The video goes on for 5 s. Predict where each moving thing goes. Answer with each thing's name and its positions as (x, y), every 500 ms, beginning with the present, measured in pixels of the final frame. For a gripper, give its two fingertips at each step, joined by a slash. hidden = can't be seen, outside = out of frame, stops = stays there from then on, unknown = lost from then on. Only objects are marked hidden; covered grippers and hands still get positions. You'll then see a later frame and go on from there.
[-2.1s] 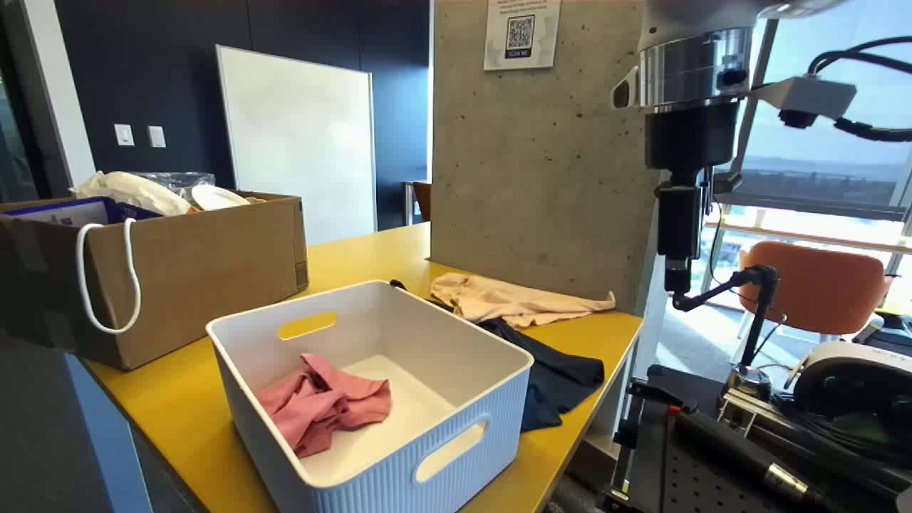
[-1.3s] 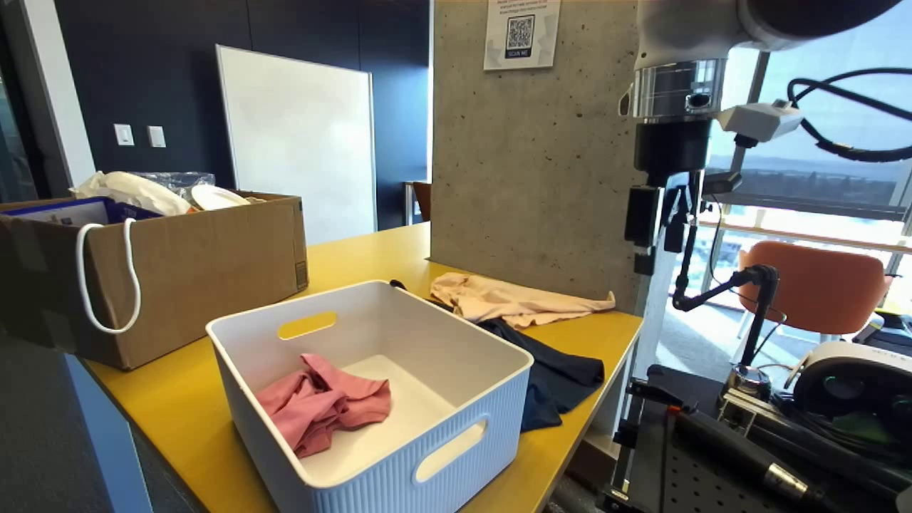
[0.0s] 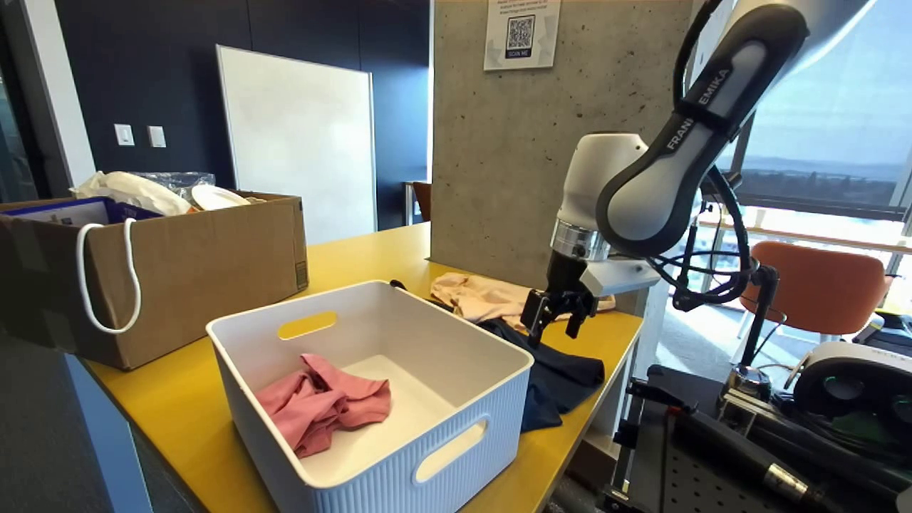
dark navy garment: (516, 359) (516, 359) (516, 359) (516, 359) (519, 359) (526, 354) (538, 341) (550, 327) (564, 318) (557, 329) (539, 343)
gripper: (568, 335)/(534, 346) (554, 359)/(521, 373) (542, 370)/(511, 386) (531, 379)/(513, 389) (521, 383)/(519, 385) (545, 370)/(543, 371) (581, 329)/(579, 330) (600, 263)/(598, 264) (599, 222)/(597, 222) (586, 226)/(584, 226) (557, 271)/(555, 272)

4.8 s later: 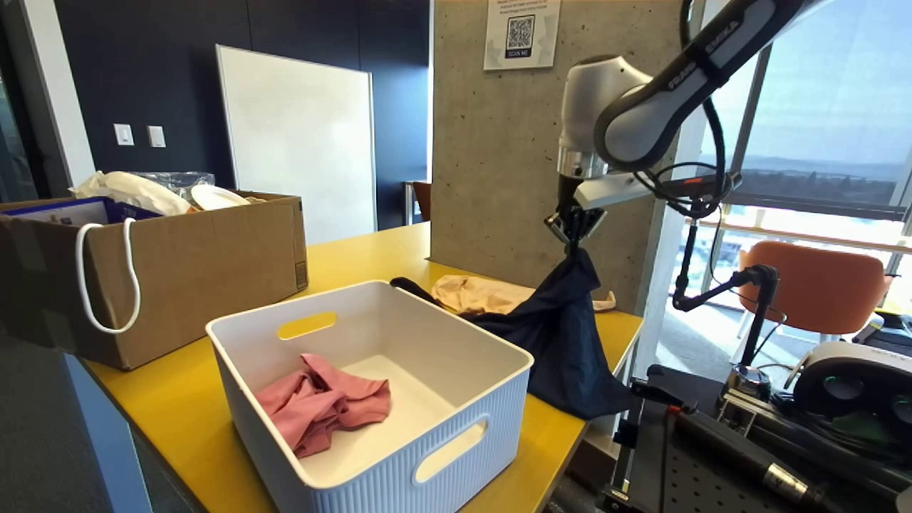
dark navy garment: (544, 339) (531, 347) (507, 343) (500, 345) (492, 346) (492, 346) (492, 346) (492, 346) (491, 346) (483, 343) (474, 337)
gripper: (570, 253)/(568, 254) (523, 276)/(521, 276) (480, 280)/(478, 280) (449, 265)/(445, 264) (469, 260)/(444, 255) (501, 267)/(463, 262) (535, 283)/(497, 285) (517, 311)/(481, 319) (505, 335)/(470, 347) (493, 343)/(459, 355) (478, 343)/(461, 348)

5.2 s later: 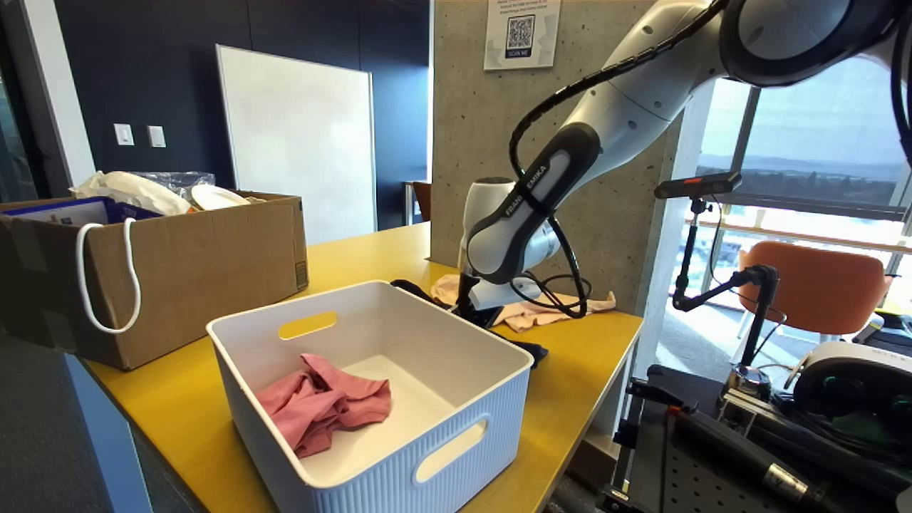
dark navy garment: (472, 335) (495, 316) (502, 255) (481, 205) (420, 165) (423, 205) (419, 225) (414, 244) (409, 269) (398, 329) (392, 373)
light blue plastic basket: (370, 399) (384, 399) stops
pink cloth: (321, 405) (338, 393) (360, 378) (366, 373) stops
gripper: (473, 342)/(464, 344) (498, 313)/(494, 314) (511, 232)/(507, 232) (495, 181)/(490, 180) (429, 127)/(423, 125) (439, 172)/(433, 170) (456, 243)/(450, 242) (442, 254)/(436, 253) (412, 221)/(405, 220) (392, 255)/(385, 255) (426, 242)/(395, 241)

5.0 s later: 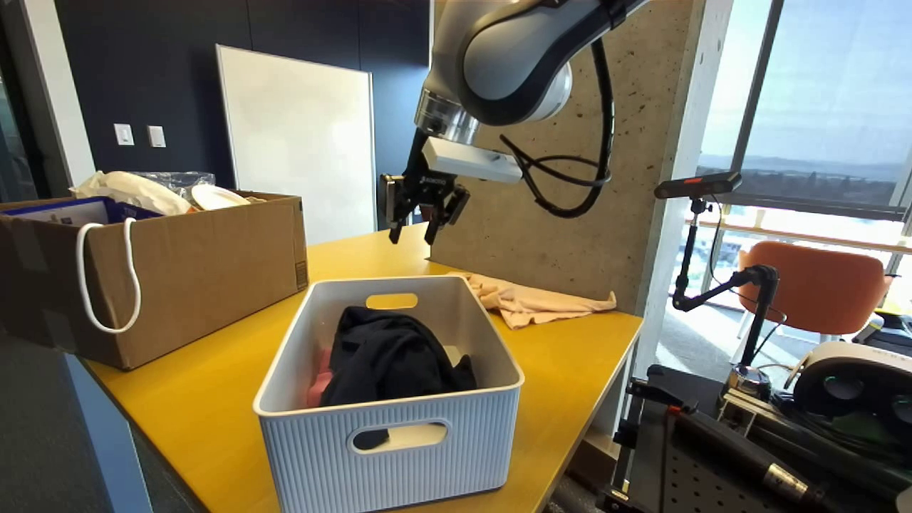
dark navy garment: (392, 373) (392, 373) (392, 373) (392, 373) (387, 373) (388, 378) (395, 375) (387, 364) (374, 364) (370, 370) (366, 376)
light blue plastic basket: (389, 395) (389, 395) (389, 395) (389, 395) (384, 395) (400, 393) (417, 385) (403, 378) (387, 380) (382, 385) (376, 390)
gripper: (426, 242)/(395, 241) (492, 230)/(447, 234) (507, 283)/(461, 293) (509, 318)/(463, 331) (487, 334)/(465, 340) (479, 336)/(476, 337) (483, 319)/(481, 320) (464, 306)/(462, 307) (442, 307)/(441, 308) (439, 309)/(435, 312) (437, 284)/(416, 299)

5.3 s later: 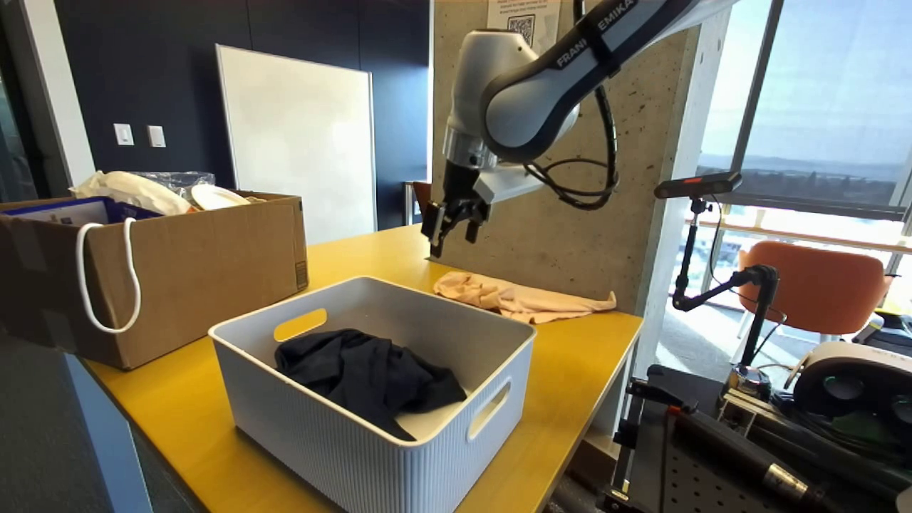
peach shirt: (513, 301) (513, 301) (513, 301) (513, 301) (513, 301) (513, 301) (513, 301) (512, 303) (513, 326) (522, 341) (524, 346)
gripper: (466, 243)/(435, 257) (542, 231)/(508, 236) (555, 267)/(519, 265) (538, 297)/(504, 295) (527, 310)/(493, 308) (522, 316)/(489, 315) (509, 318)/(493, 318) (492, 321)/(491, 321) (477, 331)/(476, 331) (497, 350)/(495, 350) (526, 345)/(510, 351)

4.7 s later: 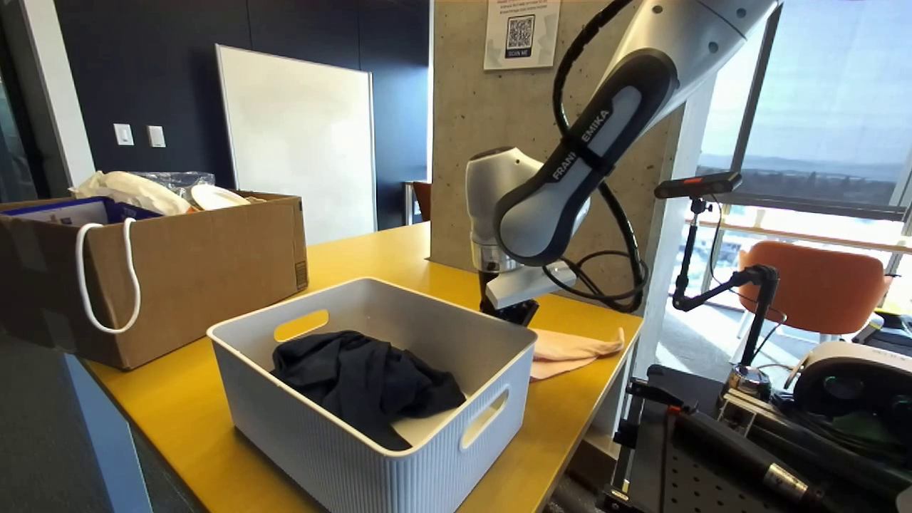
peach shirt: (524, 346) (524, 346) (524, 346) (524, 346) (524, 346) (525, 345) (529, 342) (533, 335) (538, 323) (549, 323) (551, 326)
gripper: (507, 351)/(505, 351) (532, 337)/(509, 346) (532, 322)/(492, 332) (519, 334)/(479, 344) (503, 342)/(469, 351) (485, 344)/(473, 347) (476, 326)/(474, 326) (503, 286)/(502, 286) (536, 261)/(534, 261) (569, 248)/(562, 249) (571, 255)/(544, 259)

